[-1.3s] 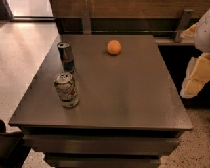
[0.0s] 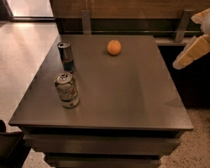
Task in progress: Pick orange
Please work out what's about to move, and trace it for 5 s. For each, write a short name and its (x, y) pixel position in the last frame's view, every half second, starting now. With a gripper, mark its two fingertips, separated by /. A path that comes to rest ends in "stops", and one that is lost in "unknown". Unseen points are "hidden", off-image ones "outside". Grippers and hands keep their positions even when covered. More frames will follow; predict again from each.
robot gripper: (176, 66)/(192, 18) (156, 57)/(177, 20) (136, 50)/(157, 21) (132, 50)/(155, 22) (128, 51)/(150, 24) (123, 52)/(145, 28) (118, 54)/(140, 31) (112, 56)/(133, 35) (108, 55)/(127, 35) (105, 54)/(123, 36) (103, 54)/(119, 39)

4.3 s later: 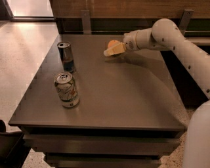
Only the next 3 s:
orange: (114, 47) (114, 47) (114, 46) (114, 47) (113, 47) (112, 45) (110, 41)
robot gripper: (105, 54)/(124, 34) (104, 54)/(120, 38) (105, 51)/(113, 42) (105, 50)/(111, 43) (105, 50)/(110, 43) (104, 49)/(109, 42) (102, 45)/(107, 38)

